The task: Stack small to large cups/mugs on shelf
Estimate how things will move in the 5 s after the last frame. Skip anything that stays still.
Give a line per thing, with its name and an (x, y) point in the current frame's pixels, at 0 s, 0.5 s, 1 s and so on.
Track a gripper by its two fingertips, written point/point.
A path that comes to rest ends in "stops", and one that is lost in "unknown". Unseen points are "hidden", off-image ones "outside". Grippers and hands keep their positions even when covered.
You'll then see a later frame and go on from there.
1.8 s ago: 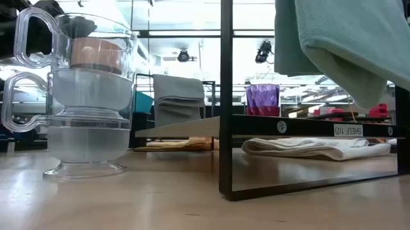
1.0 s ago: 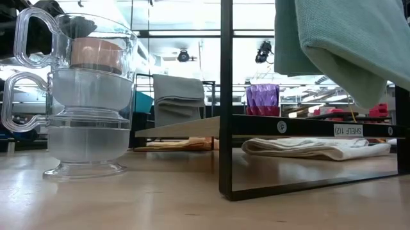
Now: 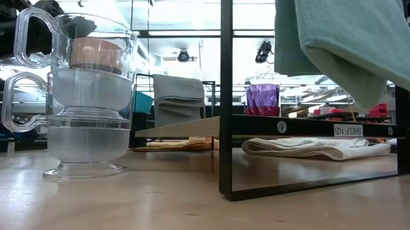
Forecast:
robot's left gripper: (96, 26)/(94, 23) (96, 26)/(94, 22) (96, 26)/(94, 23) (96, 26)/(94, 23) (96, 26)/(94, 22) (96, 26)/(94, 23) (96, 26)/(94, 23) (96, 26)/(94, 22) (96, 26)/(94, 23) (96, 25)/(94, 23) (97, 2)/outside
robot's right gripper: (324, 40)/(322, 42) (324, 40)/(322, 42) (324, 40)/(322, 42) (324, 40)/(322, 42) (324, 40)/(322, 42) (324, 40)/(322, 42) (324, 40)/(322, 42) (324, 40)/(322, 42) (324, 40)/(322, 42) (324, 37)/(322, 39) outside

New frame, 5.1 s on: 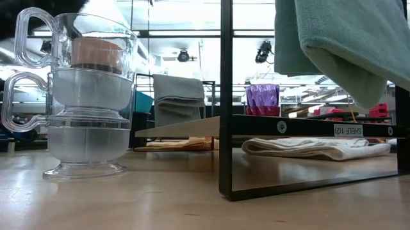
robot's right gripper: outside outside outside outside outside outside (245, 30)/(246, 32) (263, 67)/(262, 70) (262, 72)/(261, 76) (261, 89)/(260, 92) (258, 91)/(258, 91)

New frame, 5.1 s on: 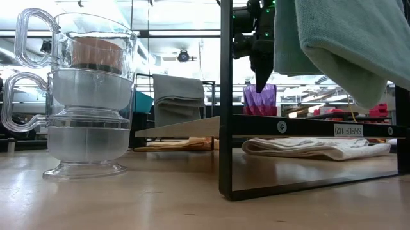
purple translucent tumbler: (260, 114) (260, 114) (259, 104) (258, 82) (249, 58) (238, 37) (208, 36) (183, 37) (193, 57) (208, 72) (214, 85)
robot's right gripper: (258, 91)/(258, 91) (258, 91)/(258, 91) (257, 81)/(257, 81) (257, 59)/(257, 59) (252, 30)/(252, 30) (241, 6)/(241, 6) (214, 3)/(214, 3) (193, 4)/(193, 4) (199, 26)/(199, 26) (211, 42)/(211, 42) (217, 56)/(217, 56)

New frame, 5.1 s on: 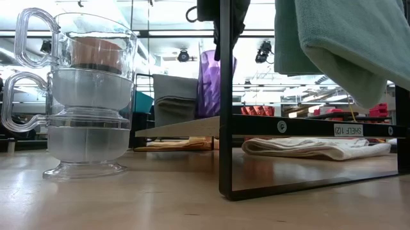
purple translucent tumbler: (215, 88) (197, 75) (179, 63) (175, 74) (175, 85) (177, 86) (178, 87) (176, 88) (174, 88) (172, 87) (169, 86)
robot's right gripper: (216, 57)/(216, 57) (196, 34)/(195, 34) (187, 30)/(187, 30) (182, 44)/(182, 44) (181, 53)/(181, 53) (183, 53)/(183, 54) (180, 51)/(180, 53) (172, 58)/(172, 60) (169, 55)/(170, 57) (168, 53)/(168, 57) (163, 48)/(163, 52)

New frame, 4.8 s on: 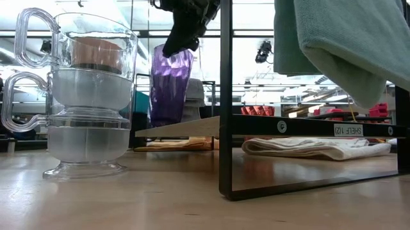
robot's left gripper: outside outside outside outside outside outside outside outside (109, 36)/(106, 22) (101, 59)/(105, 49) (103, 61)/(105, 55)
robot's right gripper: (164, 49)/(164, 54) (163, 47)/(163, 52) (164, 51)/(164, 54) (163, 50)/(163, 53) (159, 46)/(159, 50) (161, 35)/(162, 40) (221, 21)/(220, 26) (257, 25)/(257, 29) (264, 26)/(263, 29) (267, 21)/(266, 24) (267, 20)/(266, 24)

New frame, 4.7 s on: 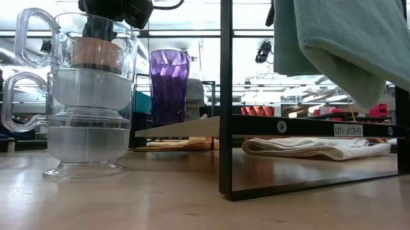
pink plastic cup: (96, 86) (96, 86) (96, 86) (96, 86) (96, 86) (97, 86) (98, 86) (101, 84) (92, 80) (90, 65) (92, 47)
dark plastic cup: (95, 113) (95, 113) (95, 113) (95, 113) (95, 113) (96, 113) (97, 113) (99, 110) (90, 106) (87, 101) (90, 110)
robot's left gripper: (101, 61)/(104, 52) (104, 61)/(105, 55) (106, 61)/(106, 56) (107, 62)/(107, 56) (112, 61)/(113, 55) (107, 64)/(111, 54) (101, 72)/(104, 65) (106, 71)/(107, 69) (94, 69)/(94, 68) (94, 55)/(94, 55) (97, 39)/(97, 38)

